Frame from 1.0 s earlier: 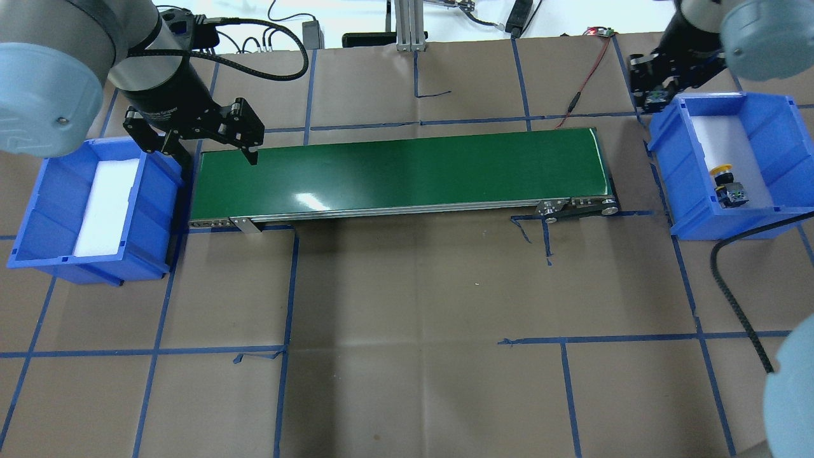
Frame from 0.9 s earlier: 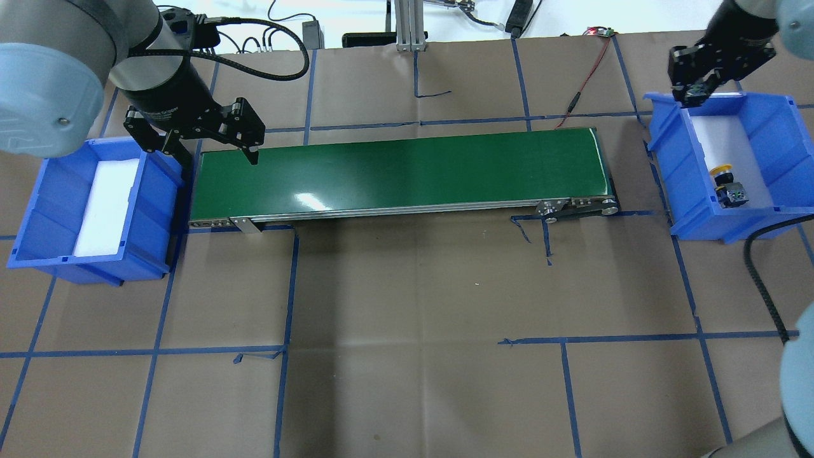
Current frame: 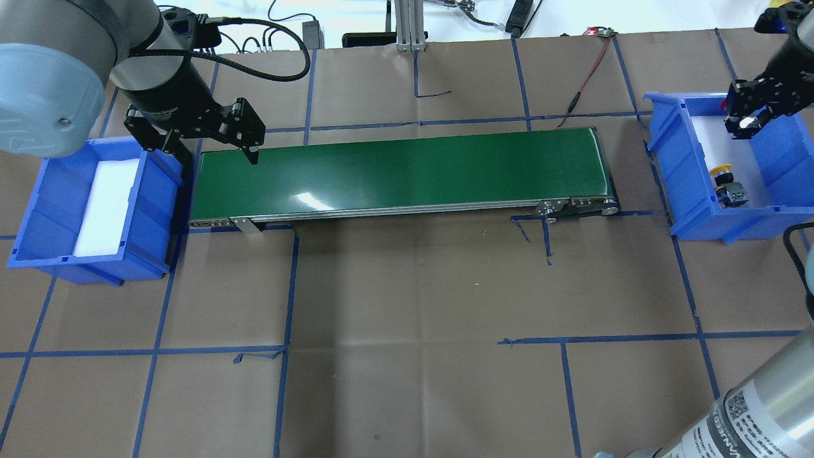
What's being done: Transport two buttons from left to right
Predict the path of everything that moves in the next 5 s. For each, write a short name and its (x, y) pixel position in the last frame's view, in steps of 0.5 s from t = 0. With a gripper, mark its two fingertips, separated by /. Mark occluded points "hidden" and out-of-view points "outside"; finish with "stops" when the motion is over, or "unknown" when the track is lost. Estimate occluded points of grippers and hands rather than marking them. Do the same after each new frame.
red-capped push button: (738, 118) (722, 132) (714, 138) stops
robot's right gripper: (731, 128)/(753, 128) (719, 138)/(739, 138) (711, 145)/(731, 145) (706, 147)/(726, 147) (700, 135)/(744, 136) (720, 109)/(770, 109) (709, 103)/(765, 100) (601, 121)/(666, 120) (542, 146)/(610, 147) (532, 158)/(599, 159) (539, 153)/(609, 154)

